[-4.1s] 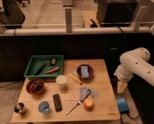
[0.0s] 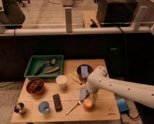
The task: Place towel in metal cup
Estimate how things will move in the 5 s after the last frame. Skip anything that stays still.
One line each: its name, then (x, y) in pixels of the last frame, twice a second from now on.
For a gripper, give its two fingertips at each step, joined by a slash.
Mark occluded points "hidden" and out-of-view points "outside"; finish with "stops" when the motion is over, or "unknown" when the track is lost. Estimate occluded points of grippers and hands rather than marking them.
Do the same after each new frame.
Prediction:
grey-blue towel: (87, 94) (87, 94) (87, 94) (84, 93) (81, 93) (79, 92) (76, 91) (73, 91) (70, 90) (68, 90) (65, 89)
apple: (88, 104) (85, 105) (83, 106) stops
robot's right gripper: (92, 100)/(84, 85) (97, 97)/(84, 85) (97, 95)/(83, 87) (91, 93)/(82, 88) (87, 91)/(85, 90) (88, 90)/(87, 89) (84, 87)/(83, 87) (81, 85)/(80, 85) (76, 84)/(75, 84) (72, 83)/(72, 83) (68, 83)/(67, 83)

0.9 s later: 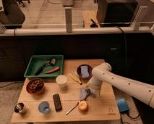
grey-blue towel: (87, 94) (84, 93) (82, 93) (79, 92) (76, 92) (74, 91) (71, 90) (68, 90) (66, 89) (62, 89) (56, 88)
robot's right gripper: (97, 96)/(83, 87) (92, 93)/(82, 87) (87, 92)/(85, 90) (88, 90)/(87, 89) (84, 88)/(83, 87) (81, 86)/(80, 85) (78, 84)/(77, 84) (73, 83)/(72, 83) (69, 83)/(68, 83) (63, 83)/(62, 83) (57, 83)/(55, 82)

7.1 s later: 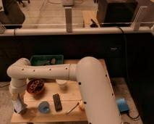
grey-blue towel: (19, 105) (20, 106) (19, 108) stops
robot's right gripper: (16, 100)/(14, 101) (18, 101)/(13, 103) (23, 101)/(5, 107) (24, 101)/(1, 109) stops

